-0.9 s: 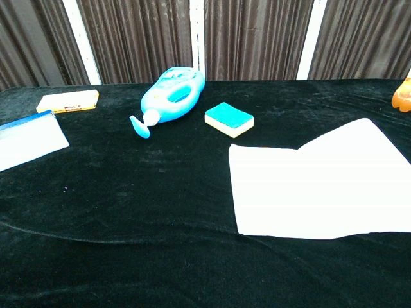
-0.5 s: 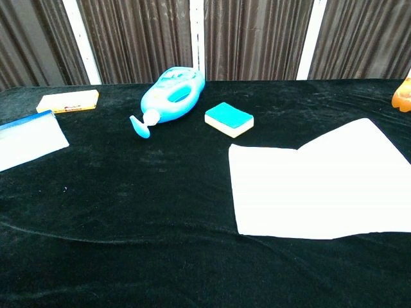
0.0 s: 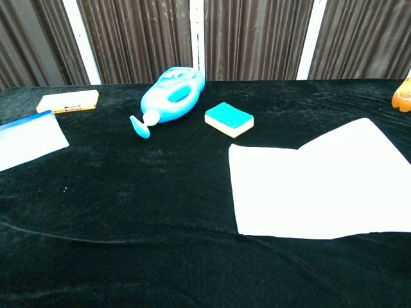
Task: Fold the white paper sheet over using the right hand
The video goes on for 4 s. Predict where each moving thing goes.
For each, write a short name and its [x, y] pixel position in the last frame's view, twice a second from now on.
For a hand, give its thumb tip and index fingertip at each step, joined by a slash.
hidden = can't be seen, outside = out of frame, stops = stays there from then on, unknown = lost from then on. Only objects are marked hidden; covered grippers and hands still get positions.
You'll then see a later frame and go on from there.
white paper sheet: [328, 186] [328, 186] [328, 186] [328, 186] [328, 186] [334, 169] [341, 145] [335, 127] [350, 128]
five-fingered robot hand: outside [340, 207]/[304, 112] [297, 228]/[275, 141] [273, 239]/[260, 160] [268, 242]/[259, 168] [273, 206]/[263, 153] [312, 168]/[309, 123] [337, 138]/[339, 100] [369, 122]/[380, 85]

